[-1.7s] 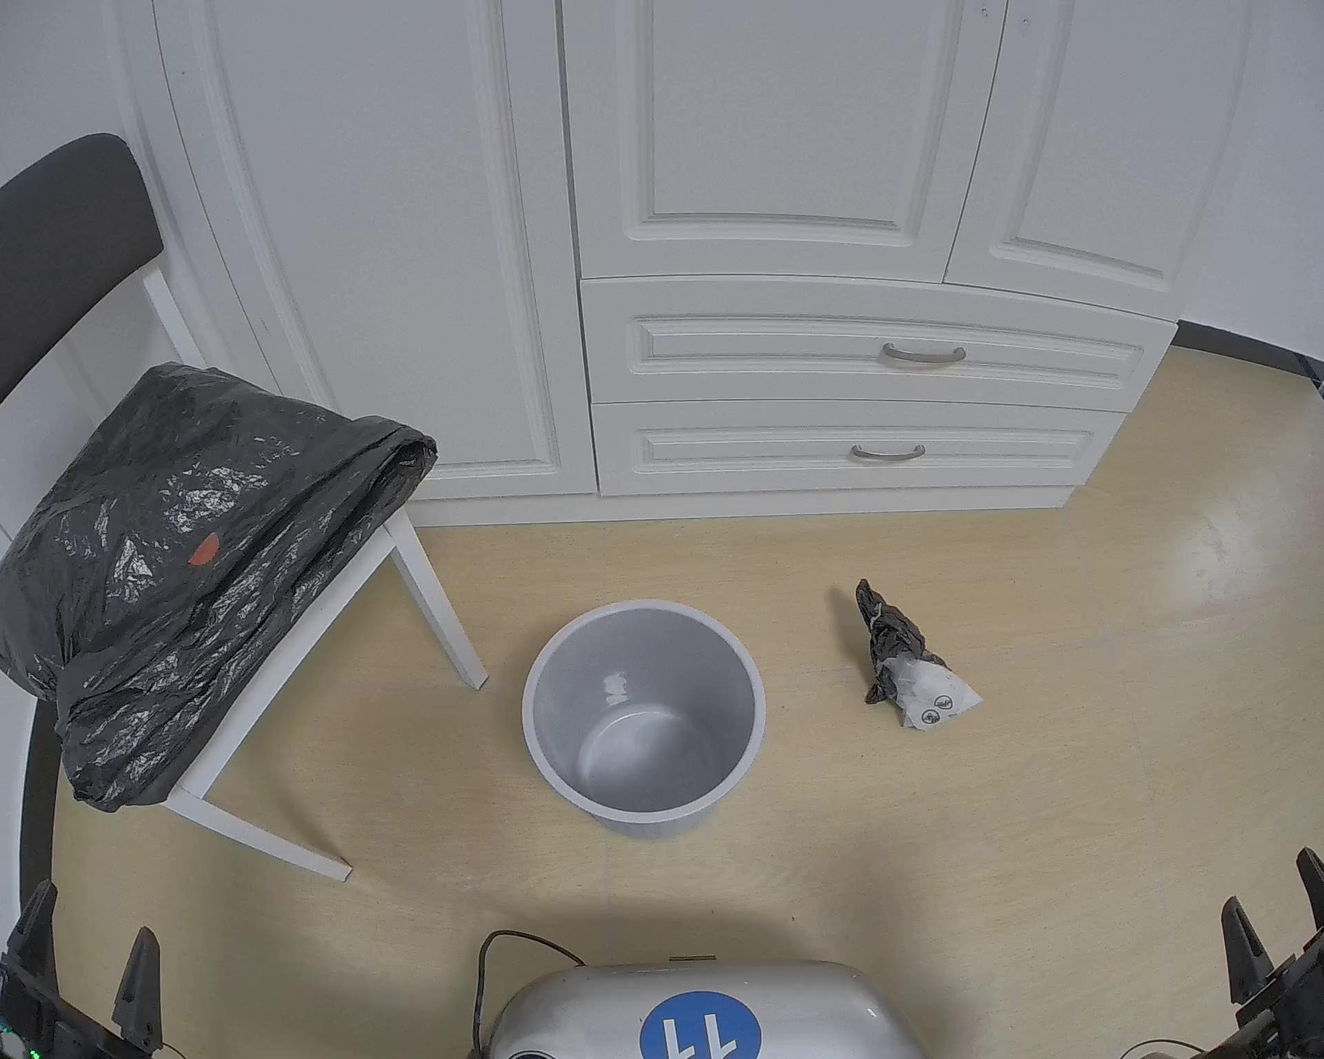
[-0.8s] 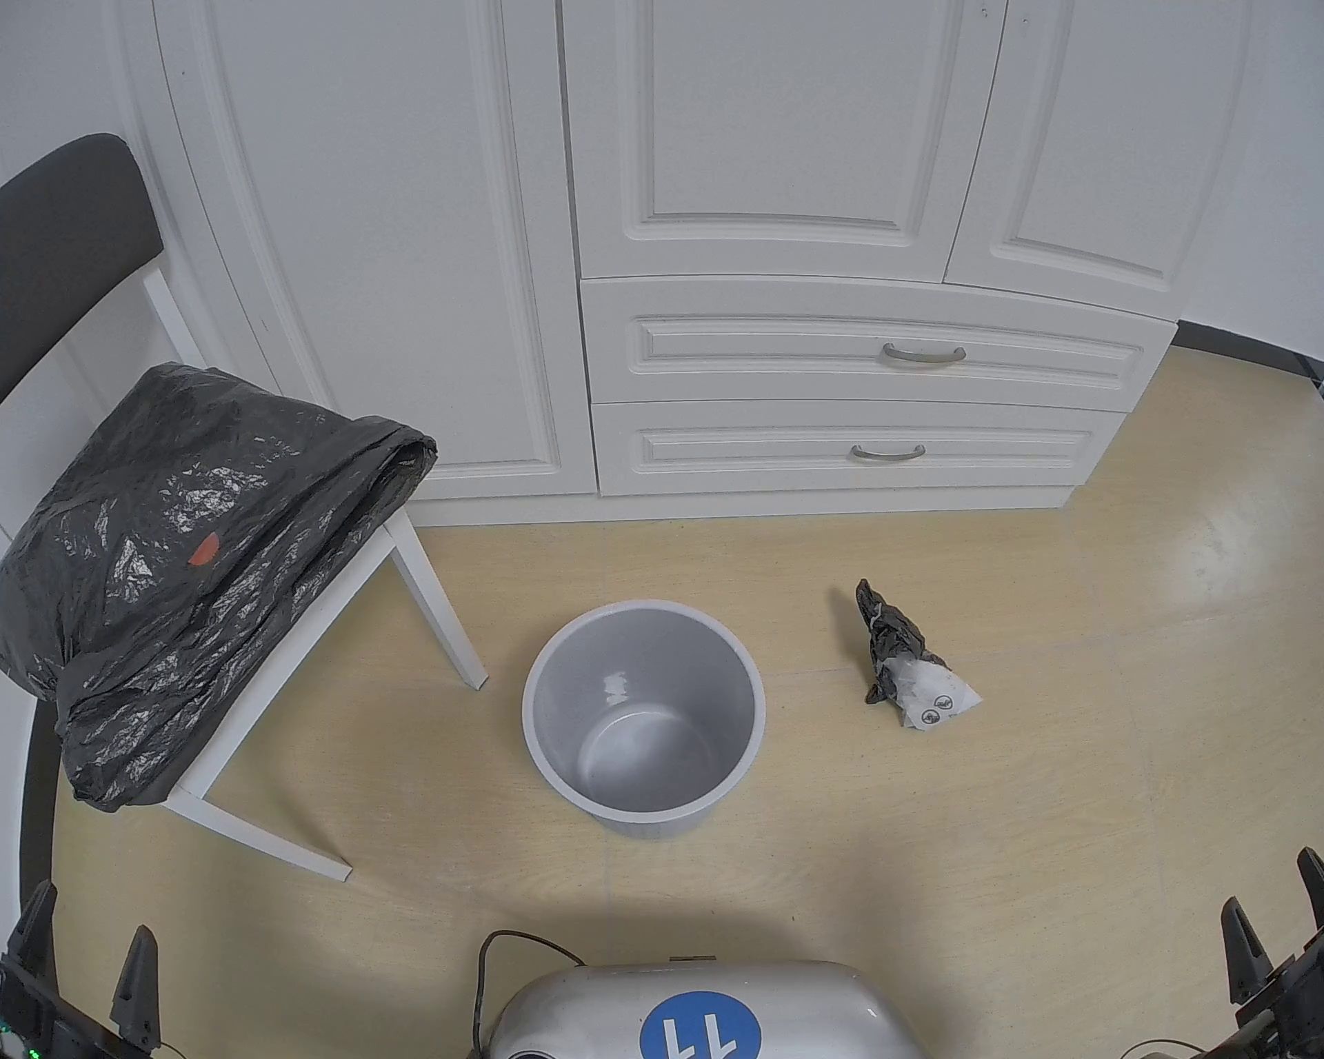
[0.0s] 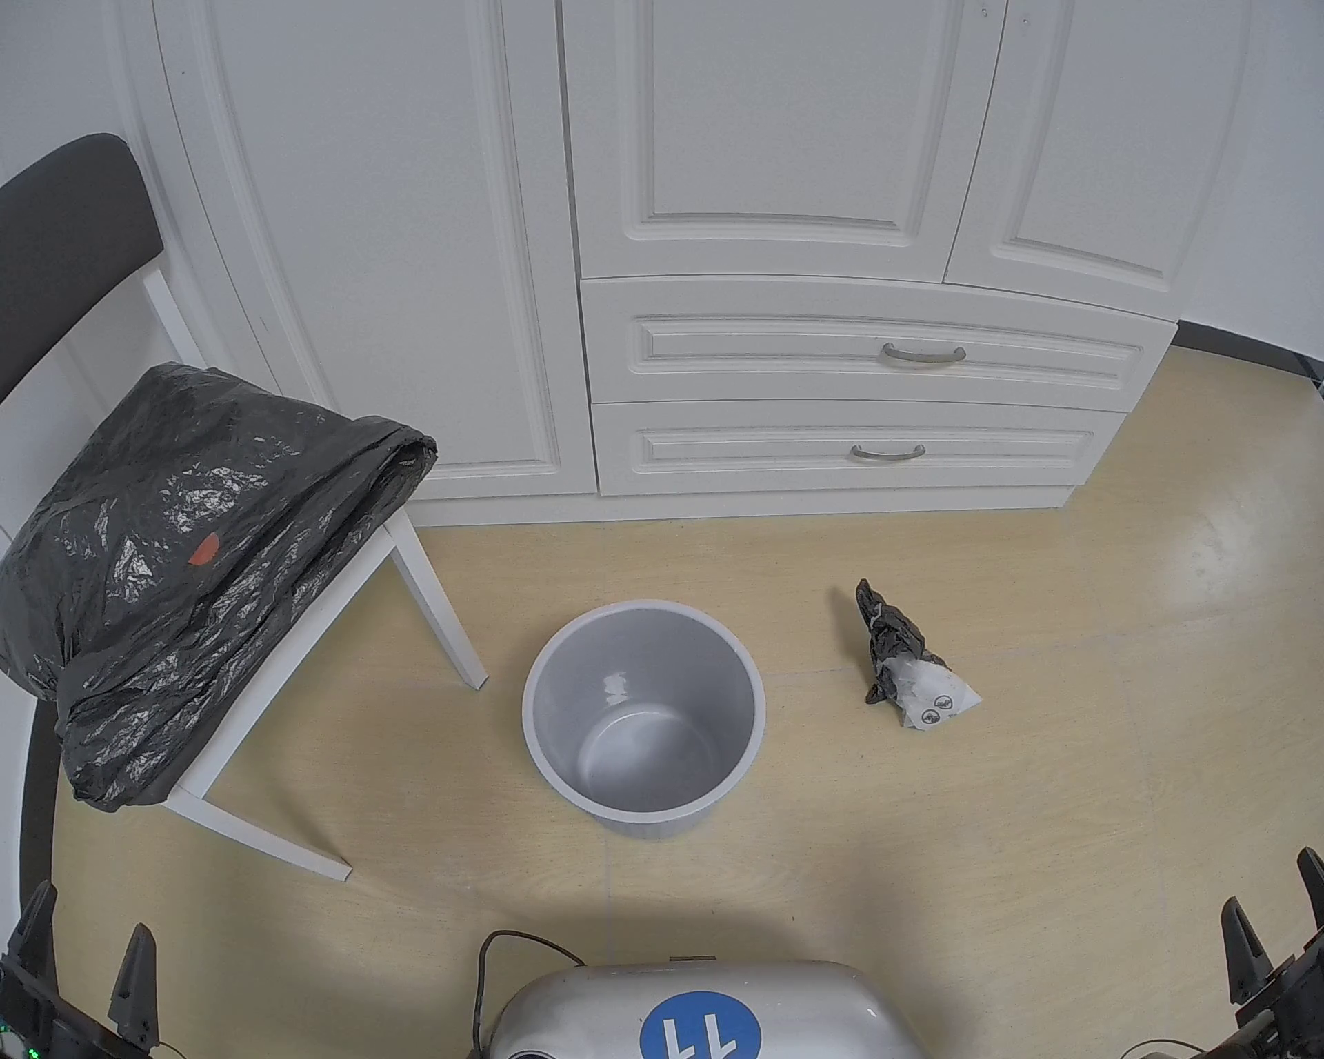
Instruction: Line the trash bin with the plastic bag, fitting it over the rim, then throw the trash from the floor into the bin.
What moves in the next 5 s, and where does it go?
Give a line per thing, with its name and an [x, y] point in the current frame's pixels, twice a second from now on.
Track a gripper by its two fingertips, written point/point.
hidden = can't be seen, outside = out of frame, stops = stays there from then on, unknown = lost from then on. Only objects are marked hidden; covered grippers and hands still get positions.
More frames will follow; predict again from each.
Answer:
robot's left gripper: [54, 891]/[145, 931] [46, 881]/[141, 927] outside outside/[28, 725] outside/[64, 741] [0, 720]/[106, 814] [31, 802]/[138, 886] [33, 777]/[129, 844] [31, 778]/[118, 839] [20, 757]/[103, 810] [21, 756]/[102, 805]
robot's right gripper: [1230, 903]/[1300, 856] [1230, 903]/[1300, 856] [1228, 905]/[1300, 856] [1227, 907]/[1300, 854] [1237, 897]/[1303, 849] outside [1227, 584]/[1266, 621] [1187, 611]/[1234, 643] [1190, 608]/[1235, 641] [1193, 606]/[1237, 639] [1202, 592]/[1243, 626]

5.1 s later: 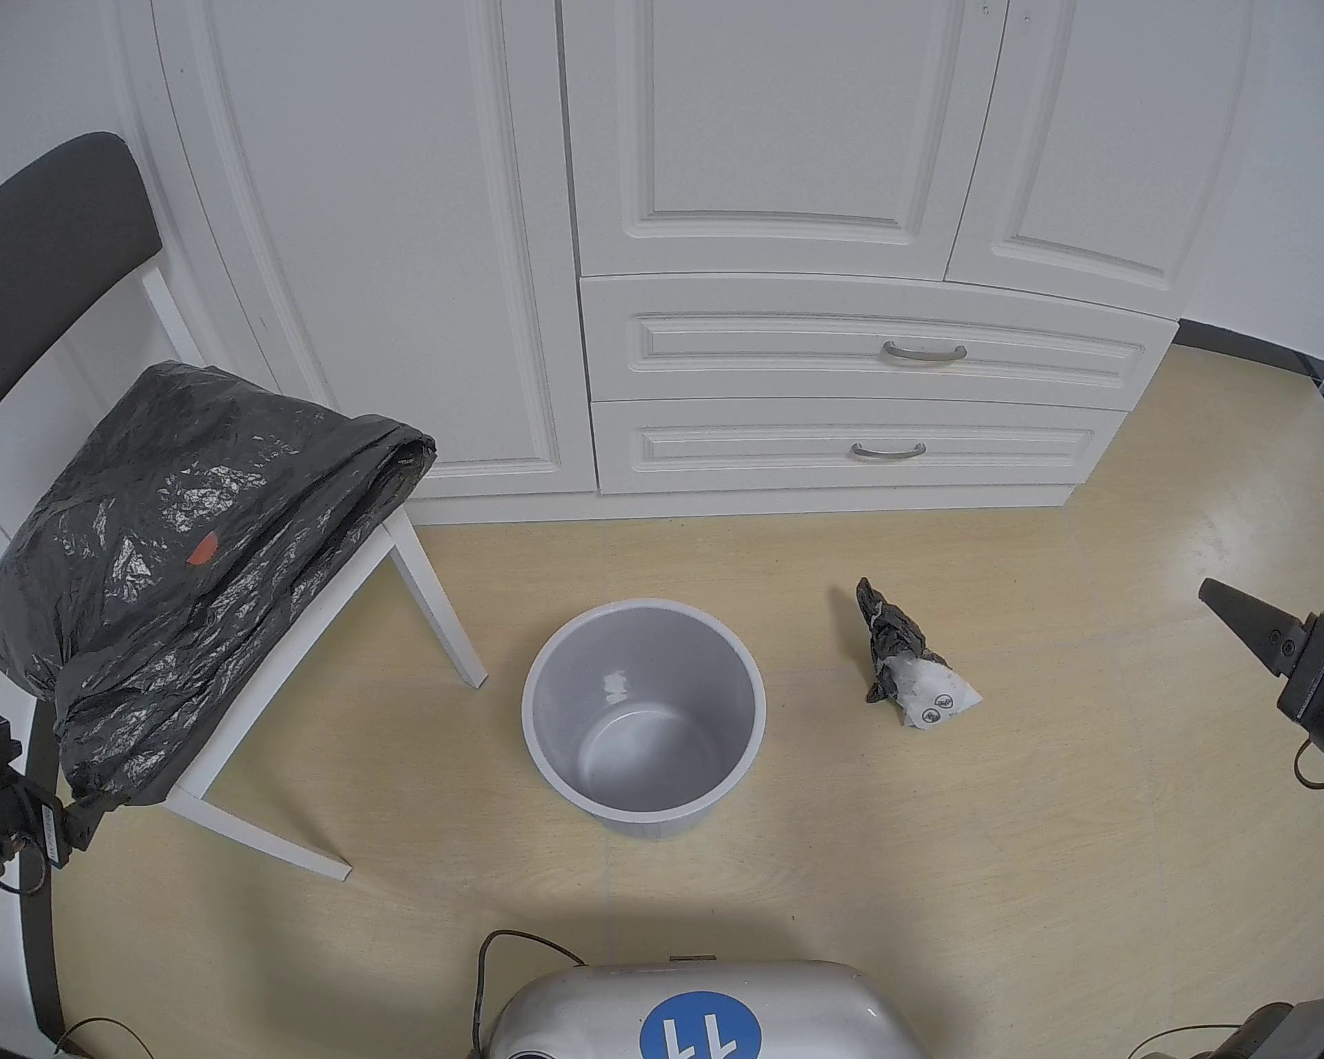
black plastic bag: [190, 563] [192, 555] [193, 548] [194, 540] [198, 523] [197, 519] [188, 523] [190, 525] [225, 527] [255, 527] [282, 528]
robot's left gripper: [19, 752]/[100, 798] outside/[62, 705] [17, 712]/[92, 731] [26, 703]/[99, 722] [10, 647]/[80, 651] [1, 657]/[72, 659] [31, 644]/[35, 644] [20, 630]/[25, 630] [50, 608]/[55, 608] [67, 543]/[72, 543] [89, 502]/[93, 502]
robot's right gripper: [1206, 589]/[1246, 623] [1228, 573]/[1263, 608] [1221, 585]/[1254, 615] [1221, 585]/[1254, 615] [1218, 588]/[1249, 616] [1212, 596]/[1244, 622] [1205, 606]/[1238, 628] [1211, 533]/[1250, 552] [1159, 372]/[1239, 436] [1085, 409]/[1177, 454] [1067, 451]/[1164, 479]

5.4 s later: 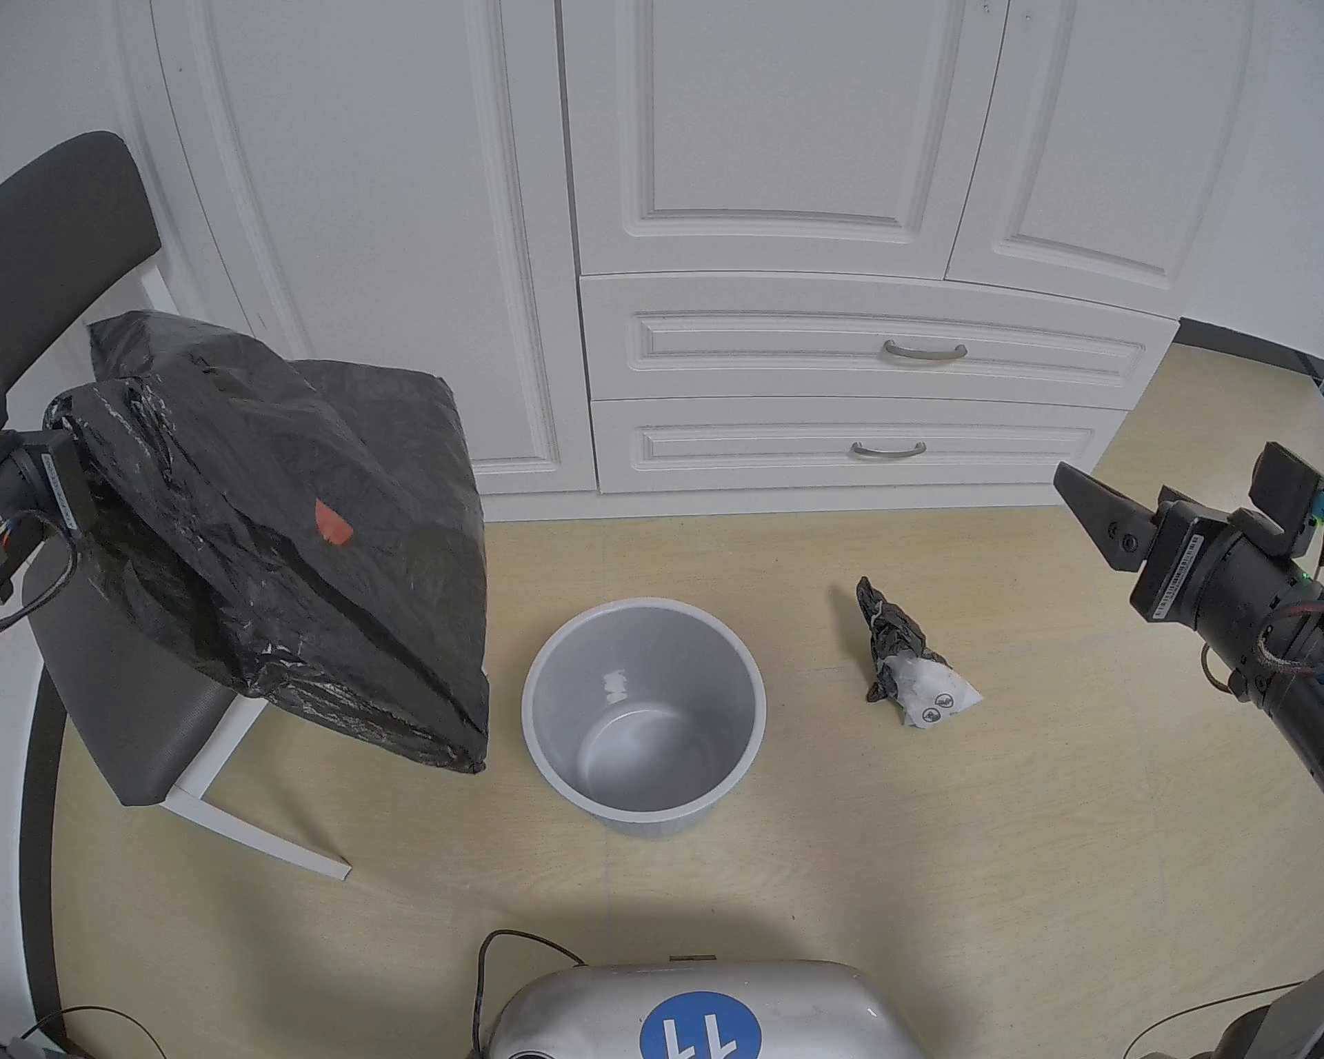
black plastic bag: [294, 532] [309, 545] [332, 543] [413, 507] [487, 449] [494, 412] [476, 393] [462, 379] [469, 361] [482, 341] [492, 300]
robot's left gripper: [116, 406]/[121, 406] [139, 472]/[144, 473] [223, 396]/[228, 396] [302, 258]/[308, 253] [359, 198]/[366, 193] [361, 126]/[369, 119] [356, 104]/[363, 97] [352, 82]/[359, 74] [347, 62]/[354, 54] [330, 44]/[337, 35] [301, 27]/[308, 18]
robot's right gripper: [1064, 472]/[1162, 494] [1050, 557]/[1158, 536] [1051, 575]/[1157, 529] [952, 564]/[1068, 523] [735, 649]/[872, 622] [604, 762]/[747, 725] [557, 757]/[698, 743] [551, 677]/[689, 695] [548, 675]/[684, 697] [665, 540]/[789, 586] [747, 469]/[857, 519]

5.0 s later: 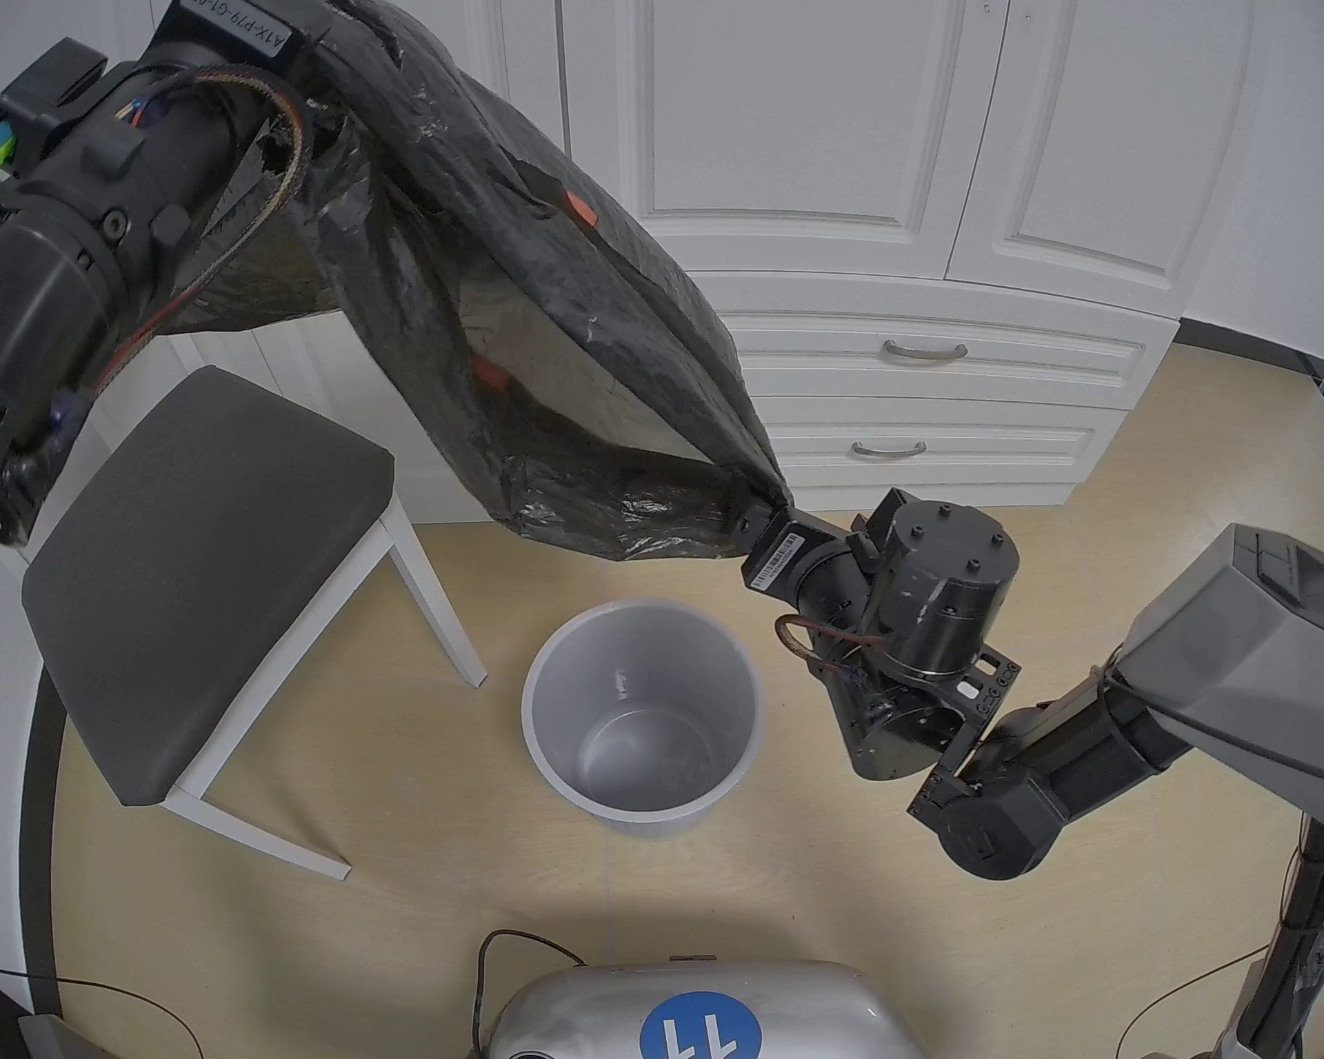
black plastic bag: [492, 300] [492, 310] [476, 314] [476, 321] [538, 322] [650, 403] [734, 560] [739, 620] [737, 636] [727, 665] [698, 728]
robot's left gripper: [301, 27]/[308, 18] [292, 9]/outside [292, 4]/outside [293, 2]/outside [306, 7]/outside [443, 218]/[453, 213] [516, 455]/[524, 455] [546, 438]/[554, 437] [557, 421]/[564, 419] [526, 622]/[532, 623] [481, 685]/[487, 687]
robot's right gripper: [747, 469]/[857, 519] [748, 486]/[834, 539] [752, 480]/[838, 534] [740, 484]/[829, 538] [794, 502]/[799, 505] [951, 413]/[956, 416] [986, 521]/[992, 521] [963, 569]/[968, 569] [971, 545]/[977, 544] [923, 678]/[929, 676] [941, 794]/[945, 790]

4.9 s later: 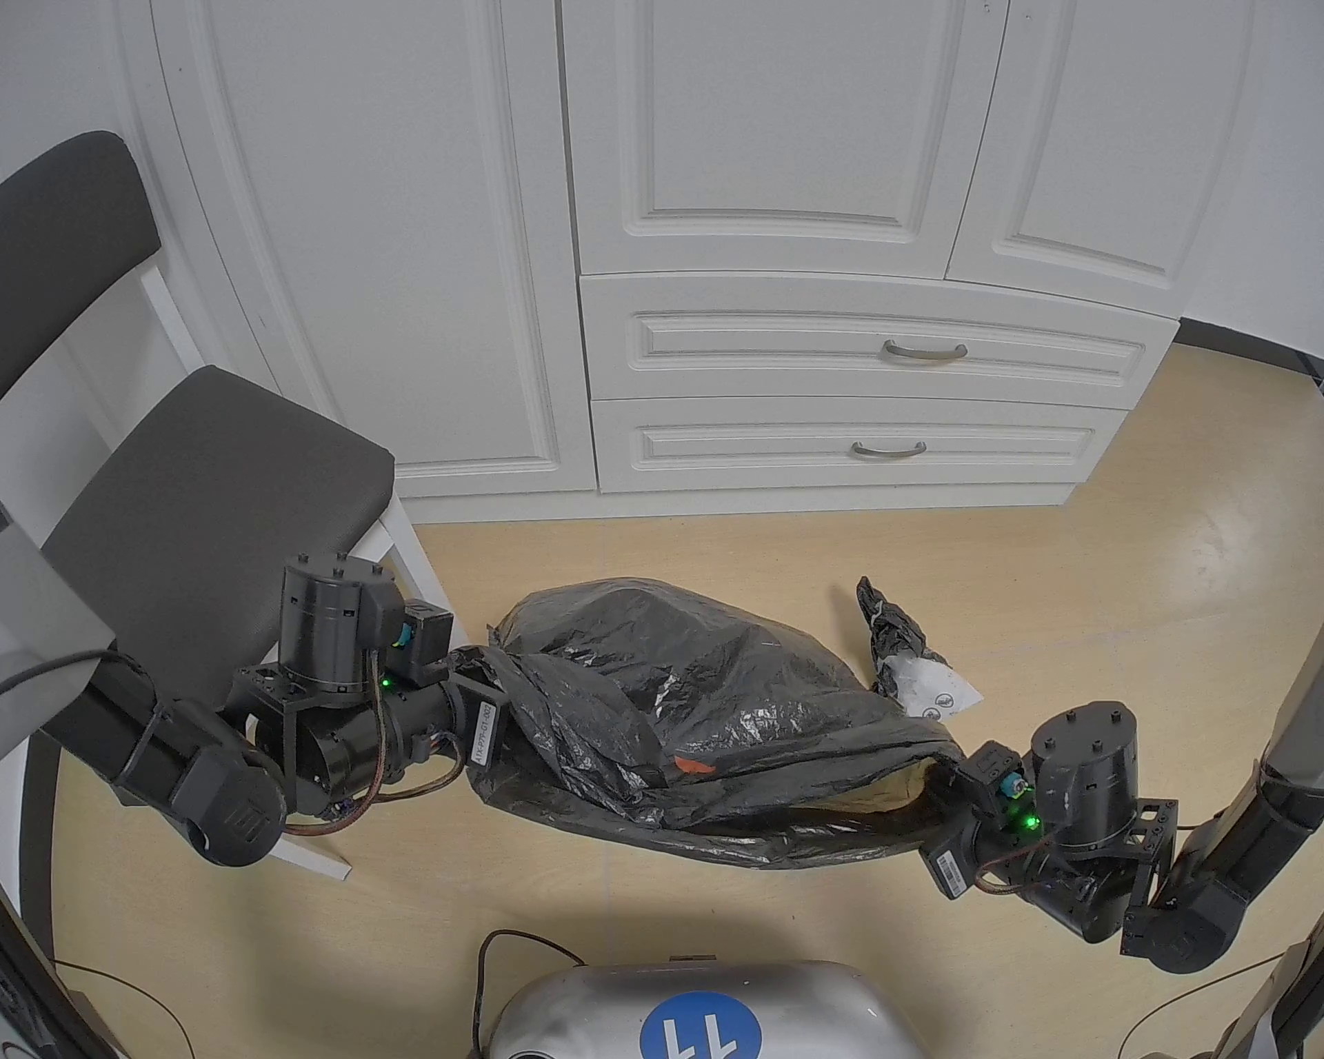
black plastic bag: [699, 726] [693, 734] [688, 727] [683, 720] [679, 714] [684, 715] [677, 714] [674, 702] [672, 687] [671, 673] [672, 663]
robot's left gripper: [487, 677]/[493, 679] [477, 702]/[483, 705] [550, 633]/[556, 636] [614, 697]/[620, 702] [613, 691]/[637, 704] [609, 736]/[698, 801] [613, 766]/[692, 840] [636, 782]/[722, 857] [650, 773]/[753, 842] [680, 753]/[796, 813] [700, 734]/[823, 760]
robot's right gripper: [934, 784]/[939, 779] [940, 794]/[944, 790] [880, 763]/[886, 759] [792, 773]/[798, 770] [748, 693]/[755, 691] [748, 701]/[754, 699] [751, 688]/[757, 686] [724, 690]/[730, 690] [726, 615]/[732, 617] [732, 600]/[738, 603] [730, 619]/[736, 622]

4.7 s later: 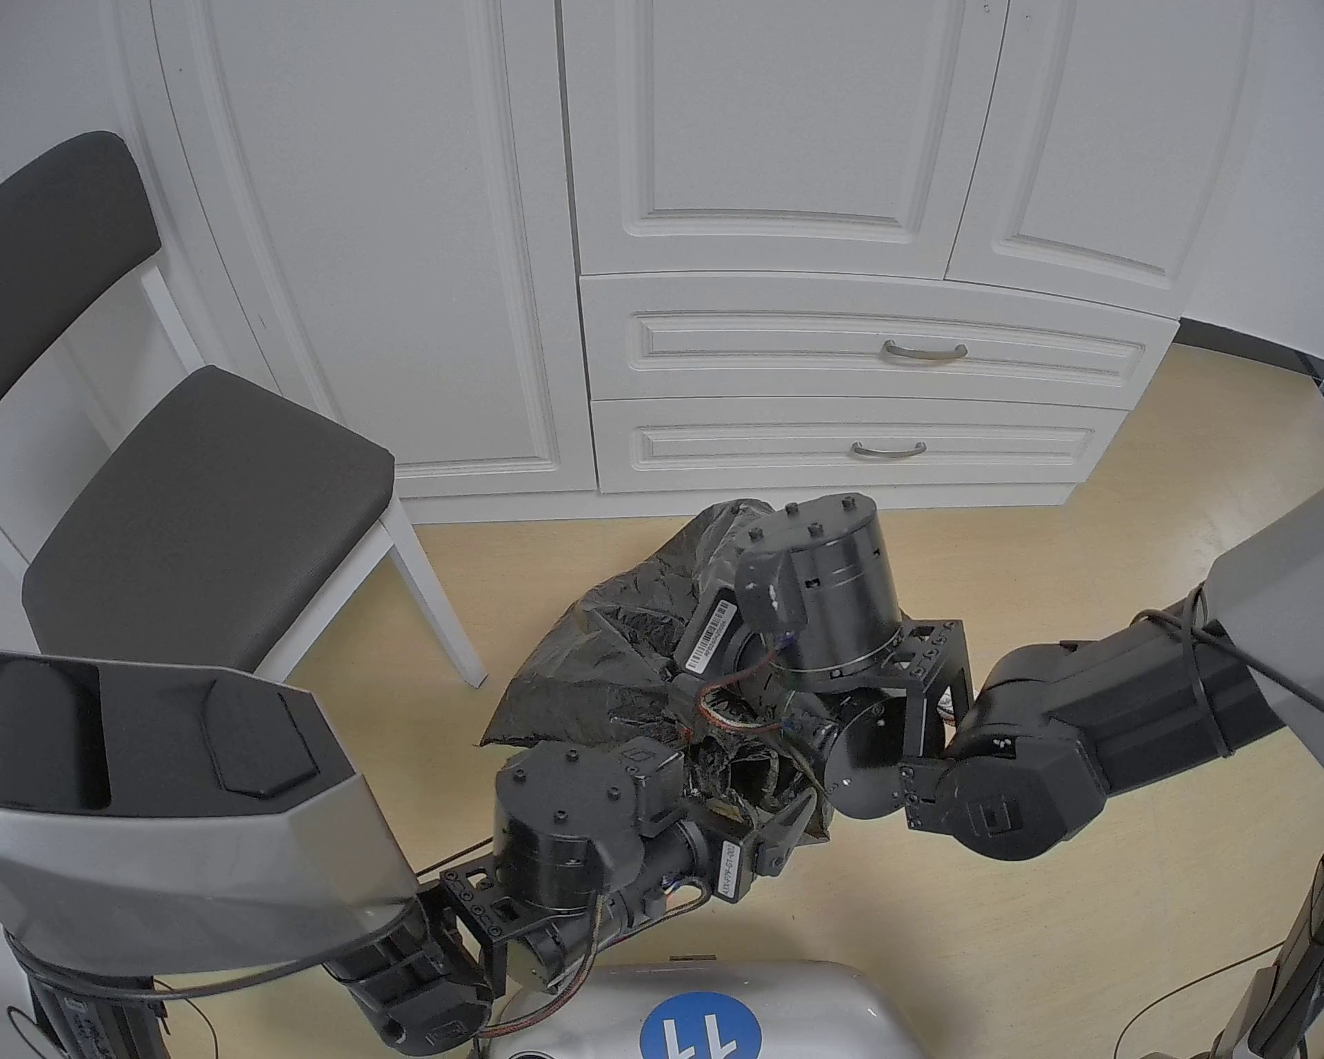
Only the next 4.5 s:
black plastic bag: [672, 668] [672, 660] [674, 651] [683, 651] [702, 657] [737, 653] [778, 671] [697, 685] [674, 680] [711, 640]
robot's left gripper: [686, 752]/[805, 799] [693, 734]/[816, 749] [696, 705]/[817, 701] [745, 701]/[760, 700] [749, 700]/[756, 700] [767, 697]/[774, 698] [791, 708]/[797, 709] [670, 725]/[675, 725] [652, 713]/[656, 714] [722, 657]/[726, 657]
robot's right gripper: [730, 613]/[736, 615] [729, 615]/[735, 618] [728, 608]/[734, 611] [733, 610]/[739, 612] [800, 625]/[808, 627] [833, 604]/[975, 609] [930, 601]/[1040, 594] [1012, 559]/[1019, 559] [1011, 558]/[1017, 559] [1010, 530]/[1016, 531]

